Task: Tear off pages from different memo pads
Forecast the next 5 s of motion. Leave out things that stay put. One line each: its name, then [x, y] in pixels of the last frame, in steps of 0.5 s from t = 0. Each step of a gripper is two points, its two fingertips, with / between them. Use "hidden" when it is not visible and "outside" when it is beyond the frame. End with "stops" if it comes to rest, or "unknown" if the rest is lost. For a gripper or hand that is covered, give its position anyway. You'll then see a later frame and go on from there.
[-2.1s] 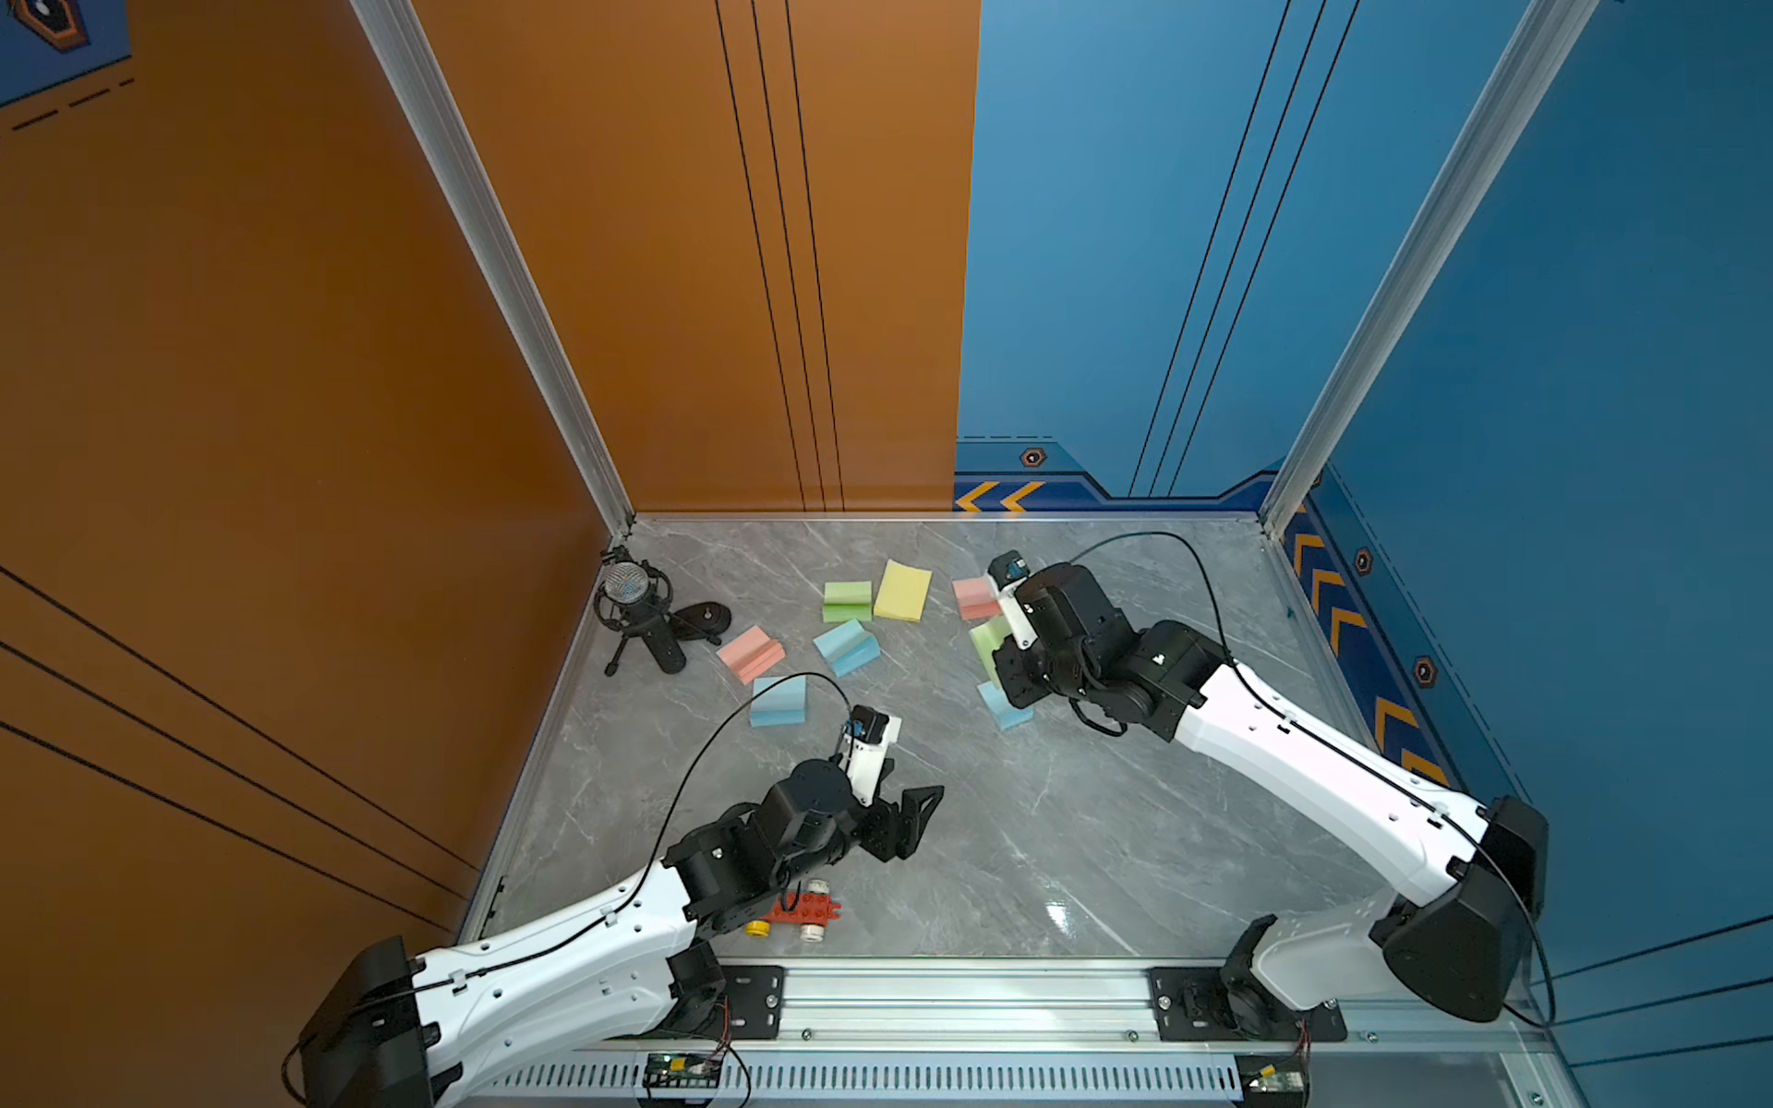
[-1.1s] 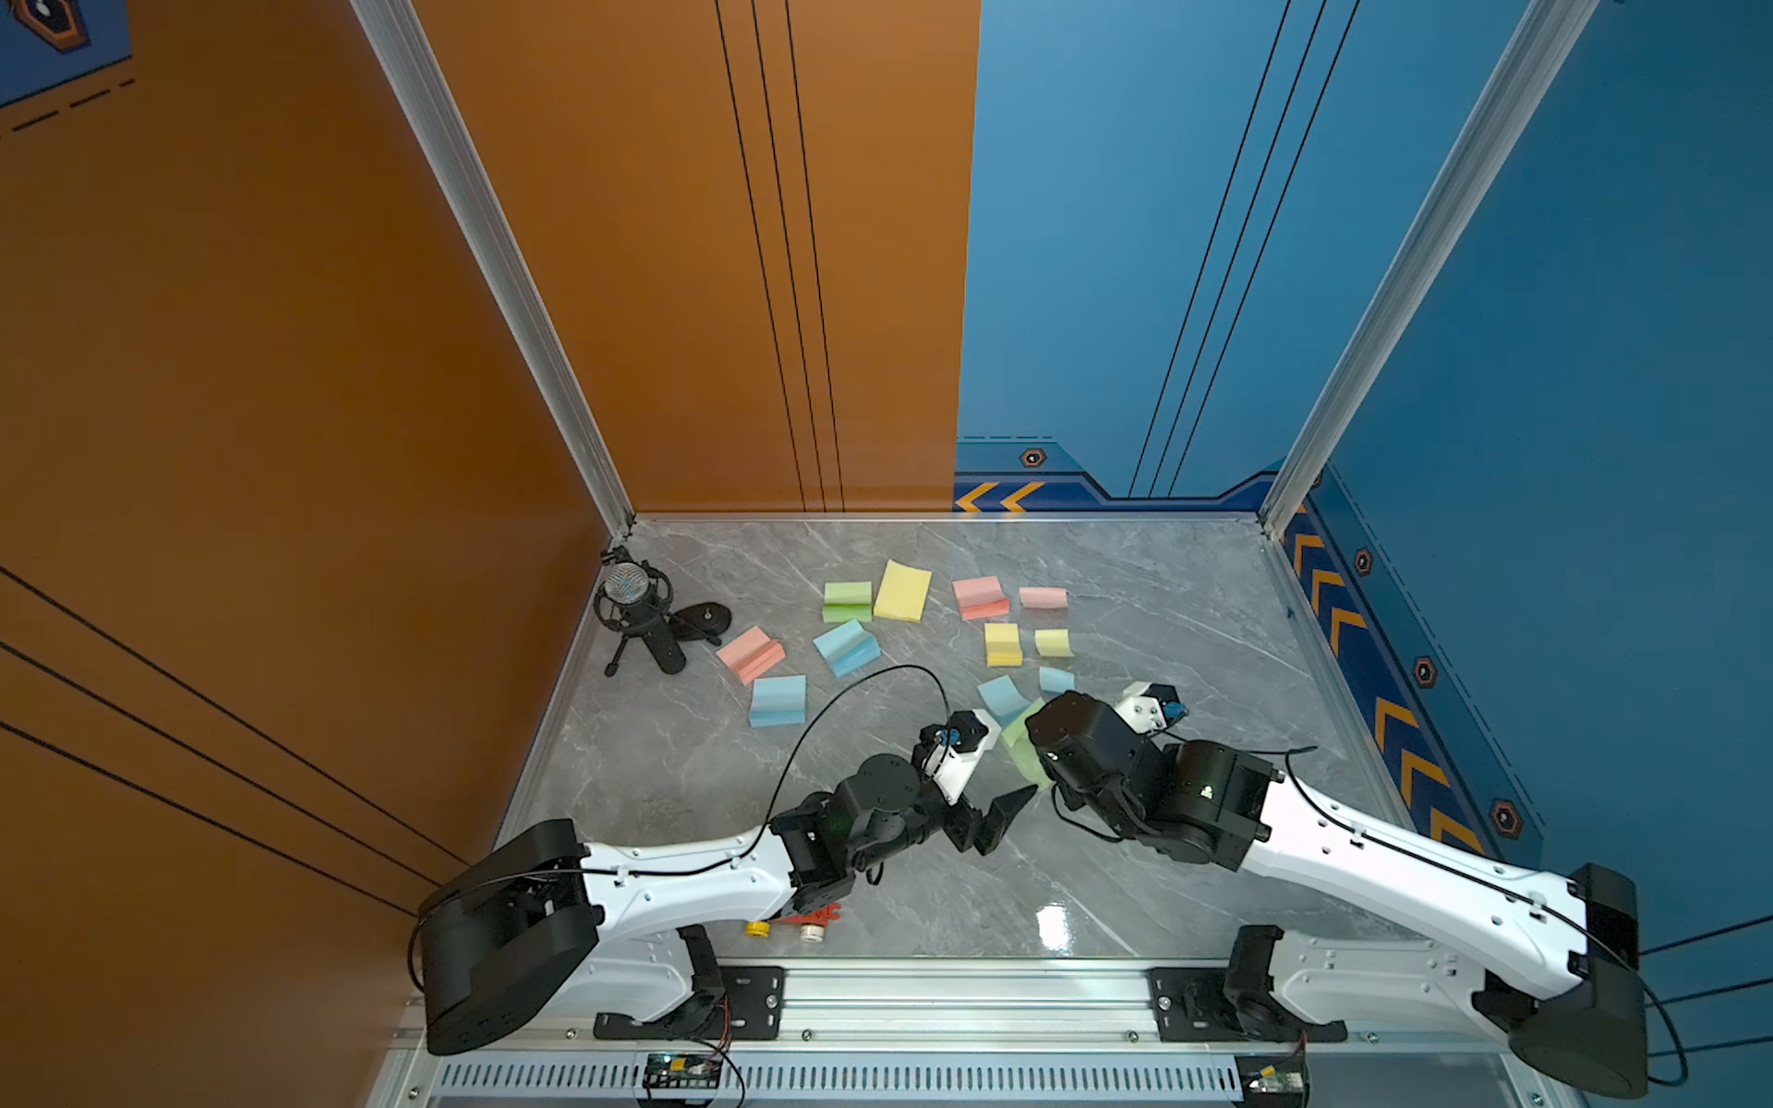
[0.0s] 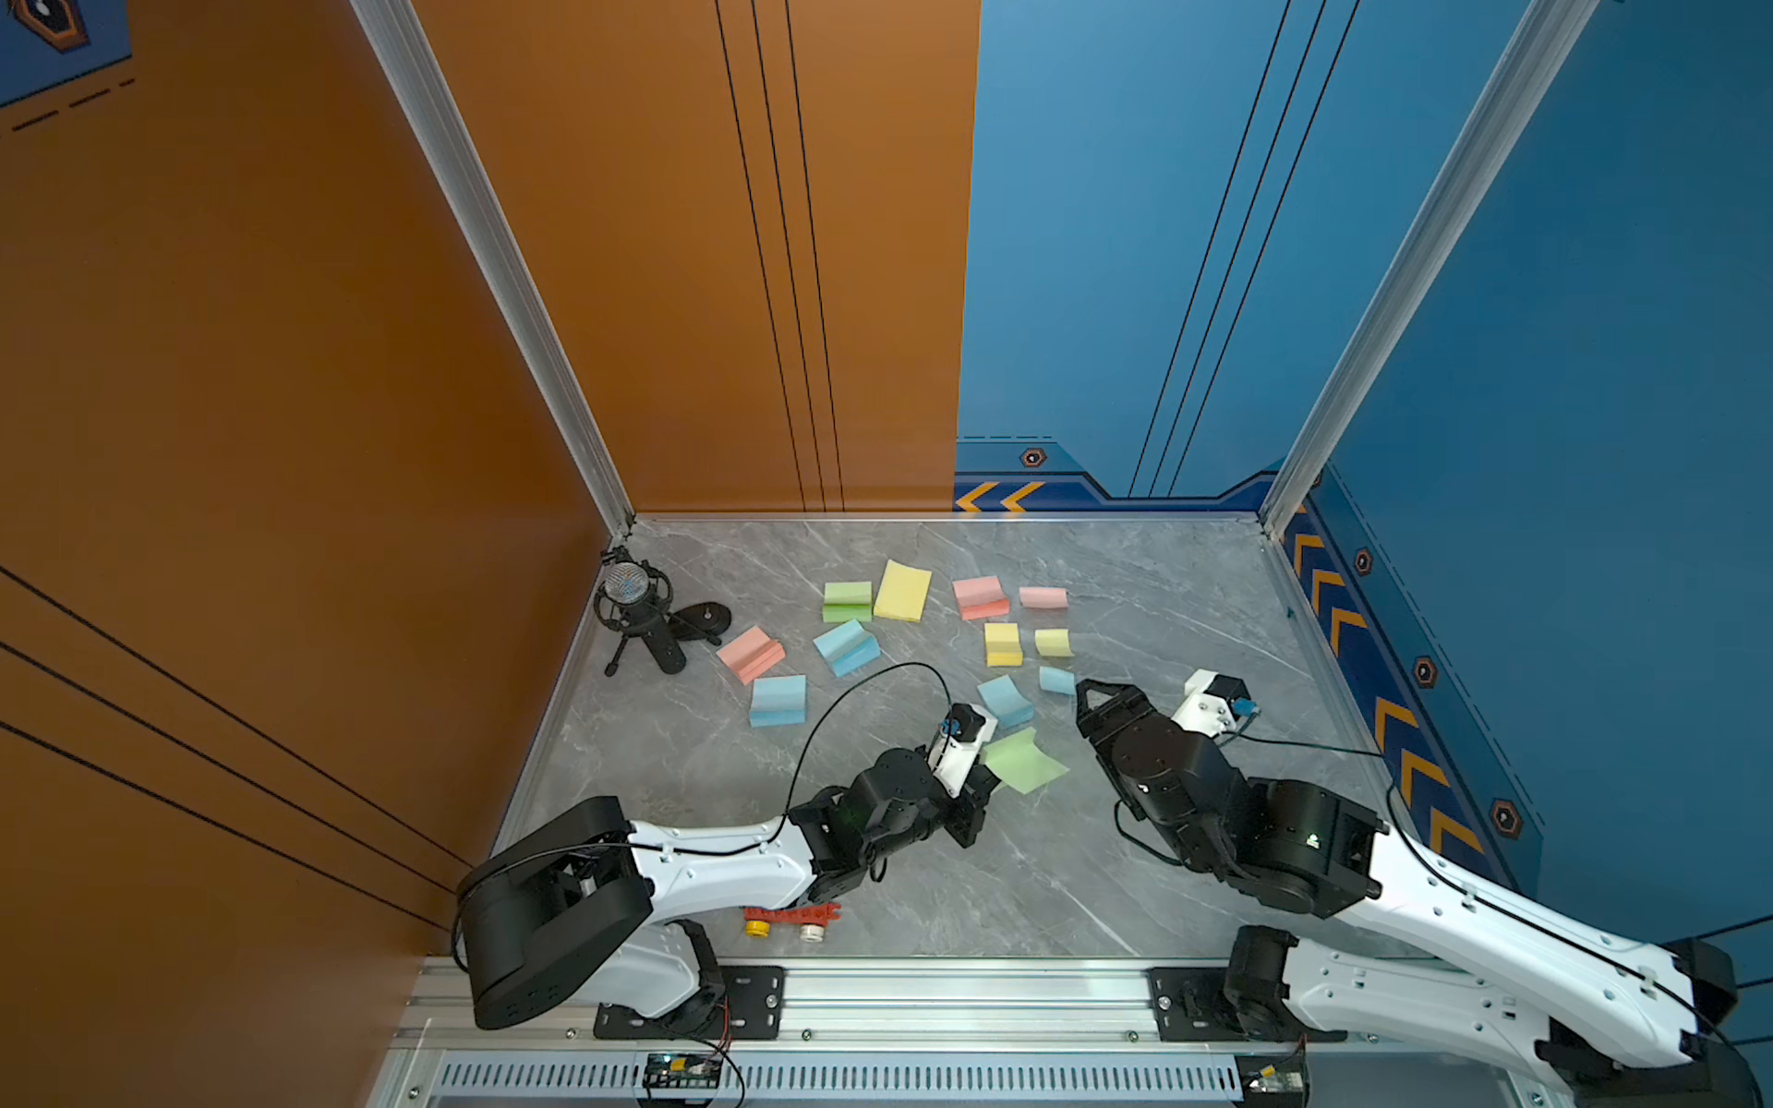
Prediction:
large green memo pad: [1022, 762] [983, 751] [970, 767] [940, 761] [931, 767] [945, 773] [971, 771] [1002, 768] [1017, 756] stops
robot's left gripper: [1004, 763]/[1008, 767] [973, 757]/[978, 760] [977, 767]/[981, 770] [945, 758]/[950, 759] [935, 777]/[940, 777] [955, 777]/[960, 778] [961, 779]/[966, 779] [1006, 775]/[1011, 774] [991, 753]/[1030, 748] [875, 647]/[937, 646] [829, 622]/[882, 622]
robot's right gripper: [1083, 684]/[1108, 726] [1021, 768]/[1047, 718] [999, 759]/[1000, 755] [1045, 689]/[1045, 688] [1093, 731]/[1093, 731] [1090, 726]/[1089, 726] [1095, 770]/[1087, 740] [1092, 721]/[1117, 647] [1131, 678]/[1202, 618] [1165, 652]/[1252, 641] [1102, 698]/[1177, 687]

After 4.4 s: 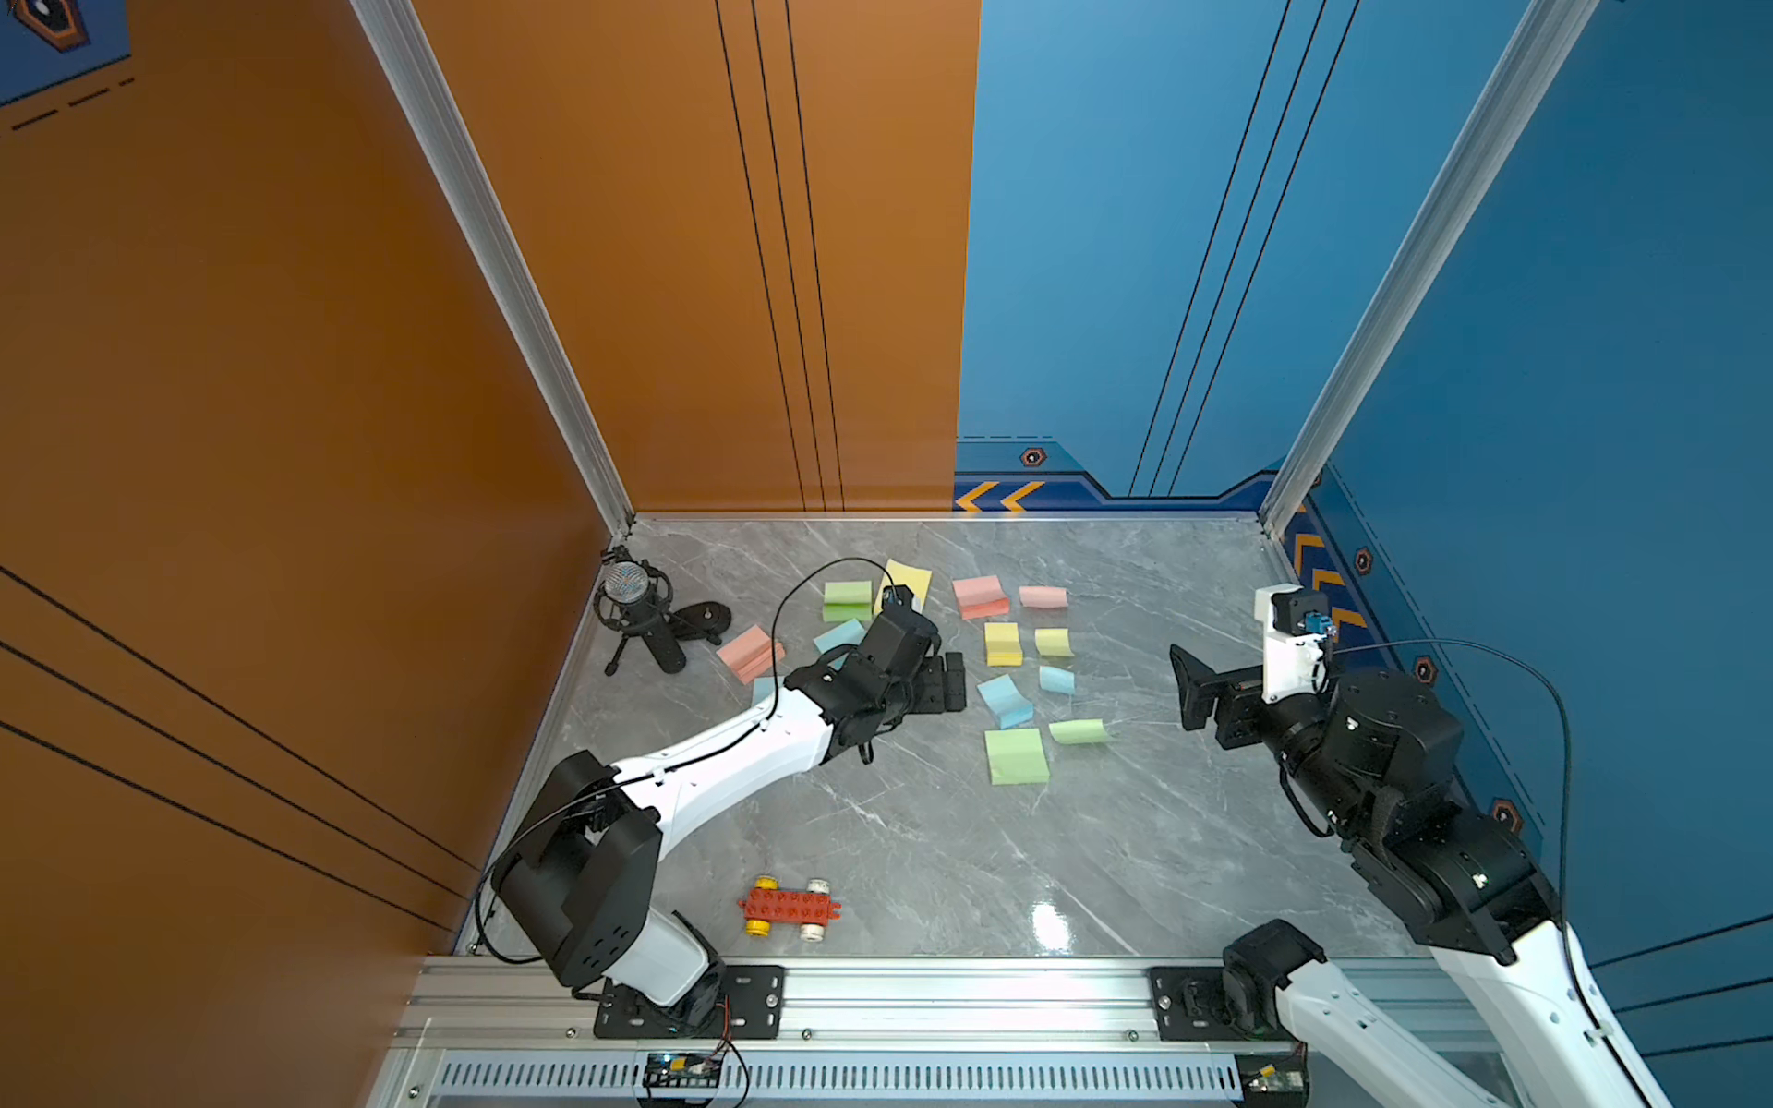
large blue memo pad: [848, 648] [848, 648] [851, 662] [886, 763] [901, 802] stops
robot's left gripper: [900, 676]/[963, 674] [823, 625]/[878, 625] [838, 643]/[880, 642] [893, 734]/[939, 742] [867, 783]/[931, 792] [862, 803]/[922, 811] [858, 808]/[914, 815] [850, 806]/[907, 811] [843, 802]/[900, 807] [848, 799]/[906, 806] [854, 809]/[912, 819]
robot's right gripper: [1172, 649]/[1261, 631] [1117, 691]/[1193, 683] [1056, 722]/[1128, 699] [1050, 726]/[1123, 702] [1048, 730]/[1122, 705] [1035, 743]/[1106, 713] [1010, 754]/[1078, 717] [987, 758]/[1053, 714] [964, 772]/[1021, 718] [958, 787]/[1008, 728] [958, 788]/[1008, 729]

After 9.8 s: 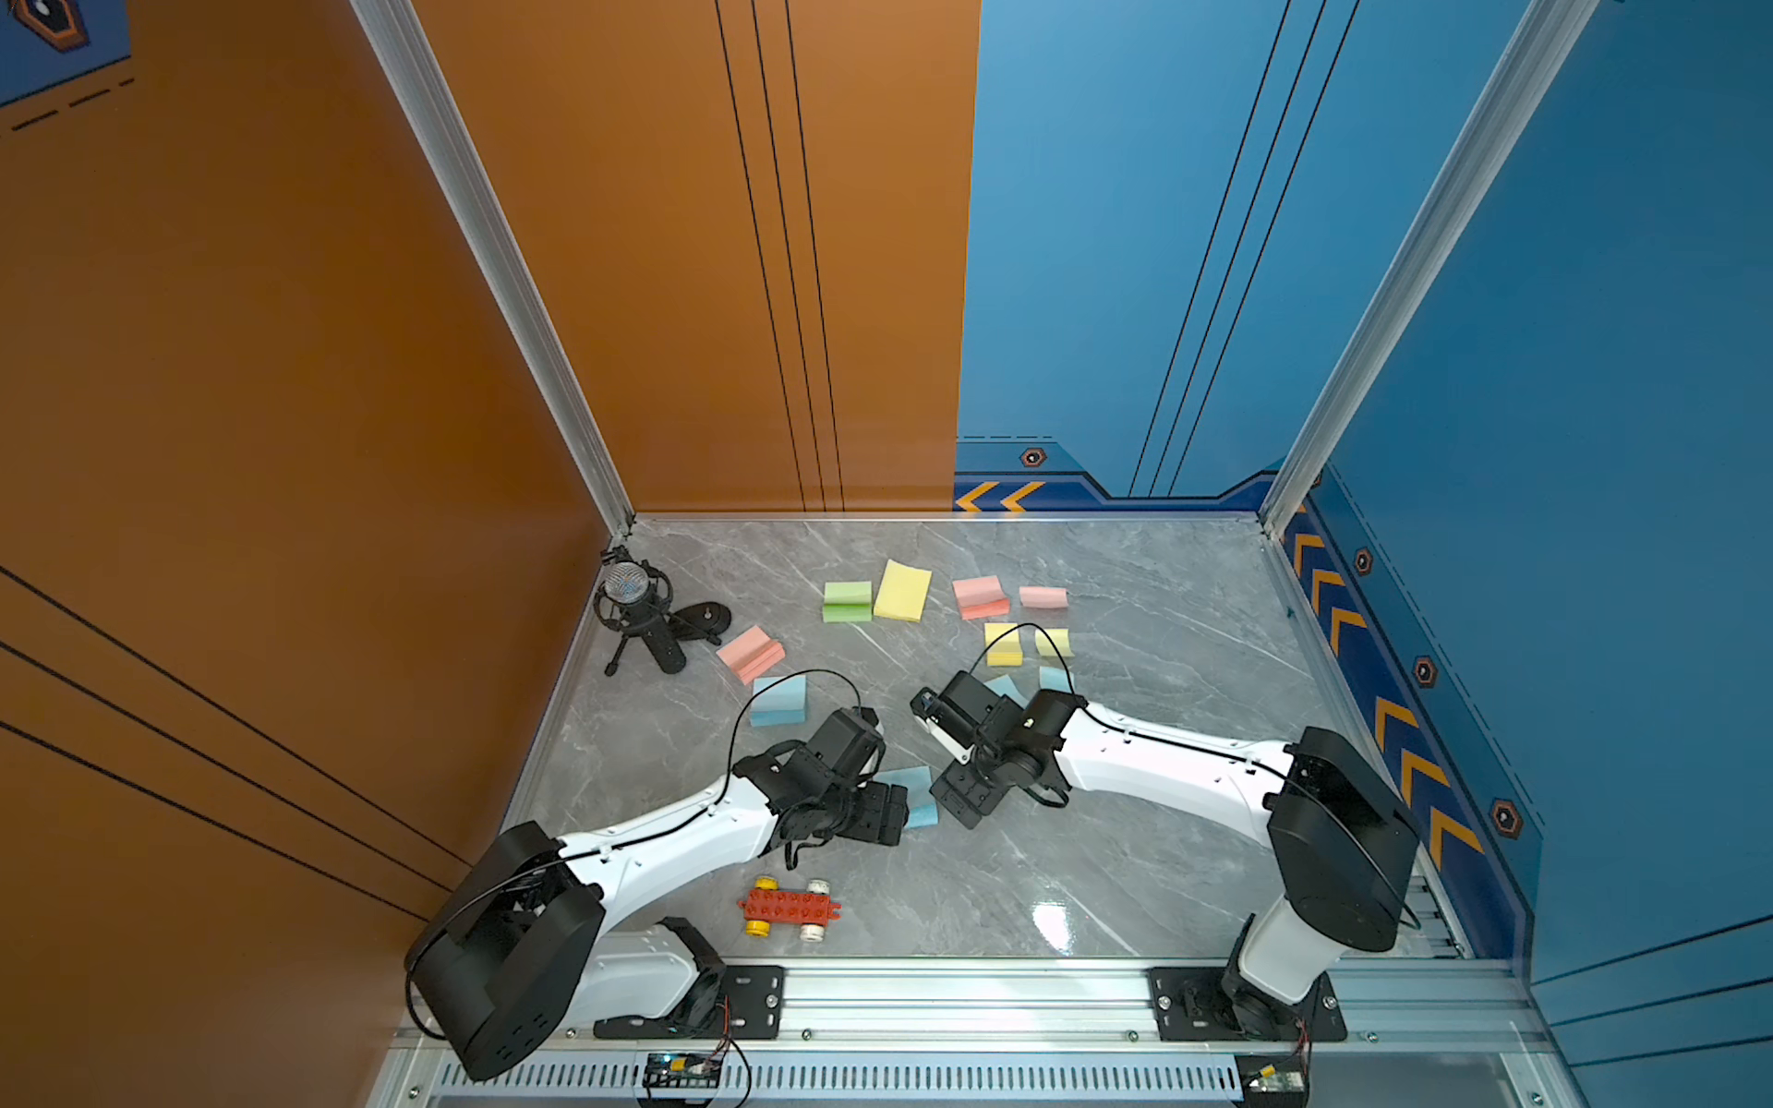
robot's right gripper: [950, 798]/[994, 745] [950, 799]/[992, 748] [933, 796]/[973, 747] [928, 803]/[968, 755] [928, 802]/[969, 754] [924, 799]/[965, 752] [922, 796]/[964, 750] [922, 795]/[964, 750] [922, 794]/[959, 750] [915, 803]/[932, 767] [907, 803]/[919, 773]

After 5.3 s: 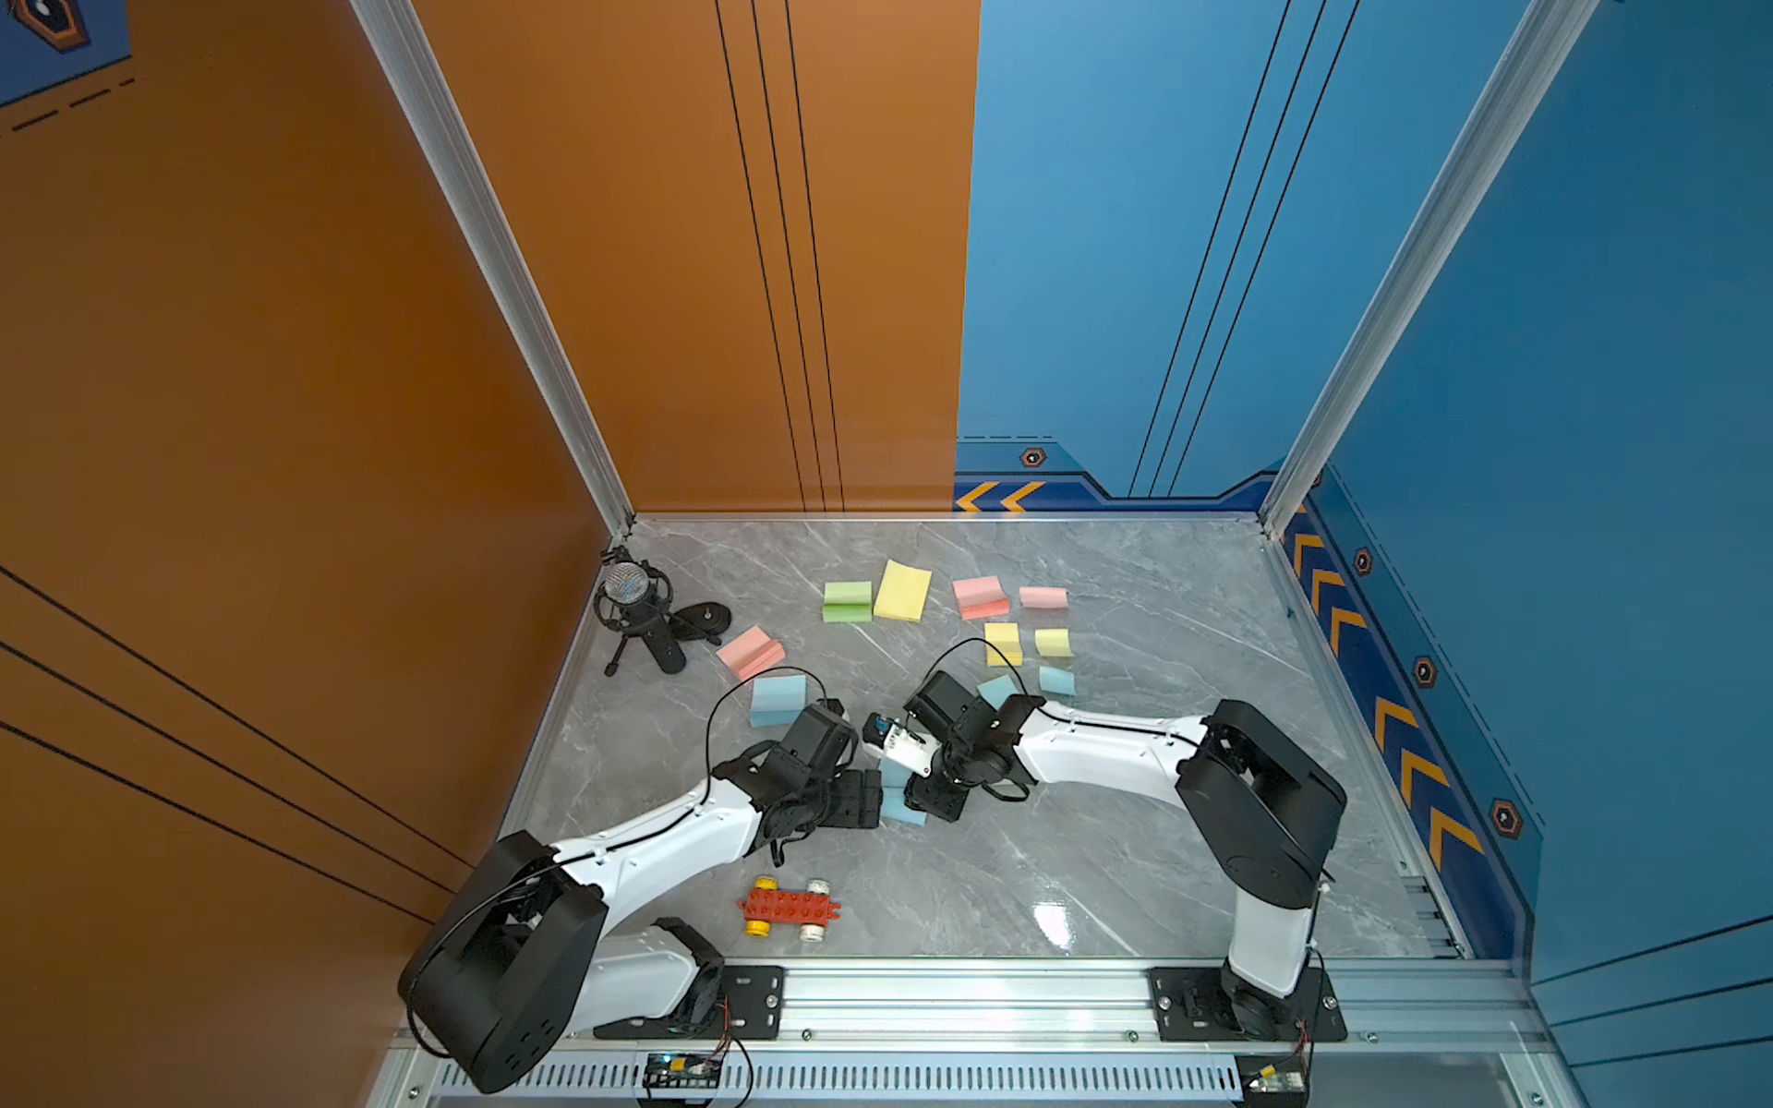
large blue memo pad: [897, 792] [900, 795] [905, 788] [920, 739] [949, 777] [959, 775] [927, 762] [909, 773] [918, 782] [948, 805] [993, 832]
curled blue page: hidden hidden hidden hidden hidden [970, 759] hidden [1091, 767] [1094, 786] hidden [1103, 803]
robot's left gripper: [821, 796]/[880, 798] [784, 790]/[844, 782] [790, 797]/[849, 791] [871, 777]/[921, 796] [904, 764]/[949, 796] [940, 784]/[942, 786] [903, 775]/[909, 778] [892, 784]/[898, 785] [899, 790]/[904, 791] [929, 814]/[935, 815] [984, 849]/[991, 849]
robot's right gripper: [909, 804]/[920, 780] [896, 795]/[903, 773] [910, 768]/[910, 767] [933, 707]/[933, 706] [962, 756]/[962, 755] [983, 759]/[983, 758] [1038, 717]/[1038, 716] [1107, 780]/[1107, 779] [1107, 795]/[1106, 795] [1113, 835]/[1100, 808] [1111, 779]/[1124, 699]

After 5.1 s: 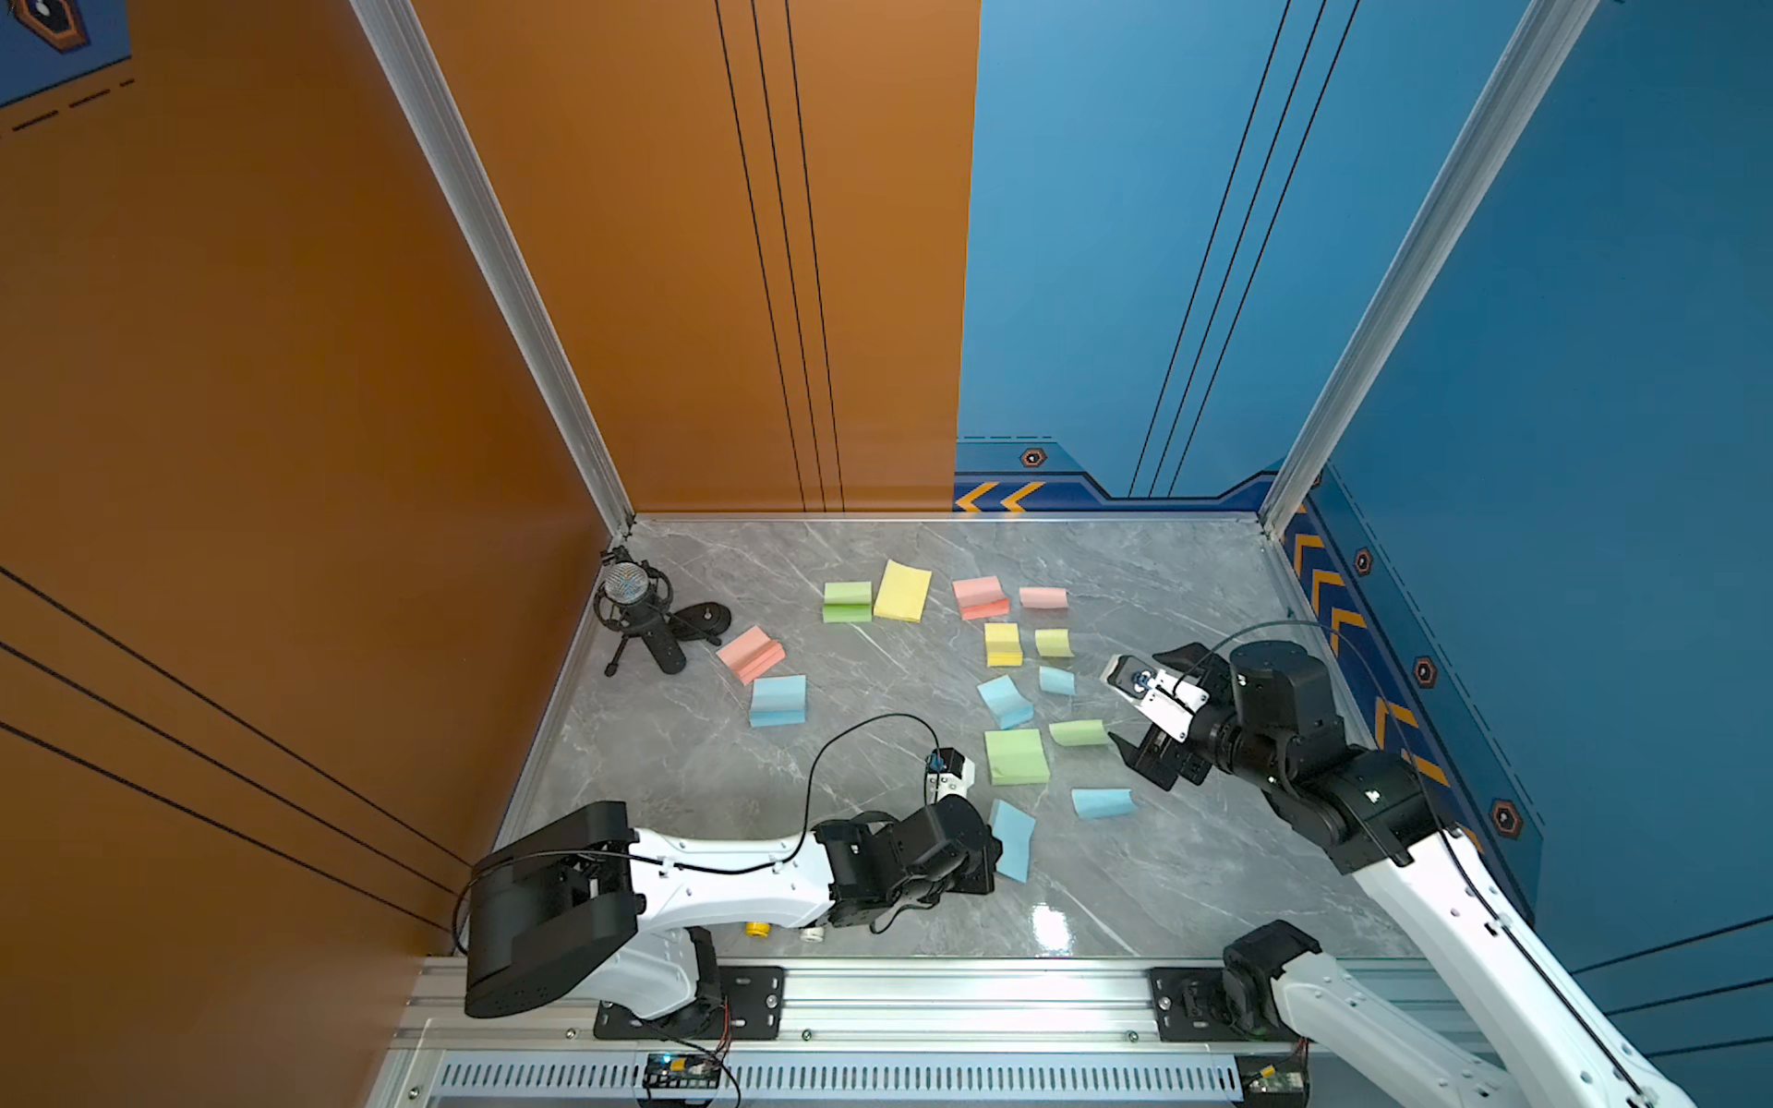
large blue memo pad: [1006, 839] [1036, 846] stops
large yellow memo pad: [903, 590] [903, 590] [903, 590] [903, 590] [902, 591] [896, 600] [892, 637] [891, 698] [889, 723] [895, 739] [911, 781]
robot's left gripper: [995, 849]/[1001, 849] [1026, 852]/[1039, 850] [965, 790]/[1019, 787] [872, 607]/[923, 606] [892, 560]/[939, 566] [873, 596]/[914, 601] [852, 651]/[884, 649] [846, 772]/[891, 780] [888, 662]/[923, 666] [883, 708]/[916, 711] [853, 772]/[898, 777]
robot's right gripper: [1112, 732]/[1155, 660] [1156, 658]/[1240, 649] [1160, 673]/[1240, 683] [1095, 678]/[1169, 683] [1034, 696]/[1103, 685] [1012, 706]/[1080, 688] [1017, 721]/[1087, 700] [1006, 749]/[1075, 724] [964, 776]/[1031, 747] stops

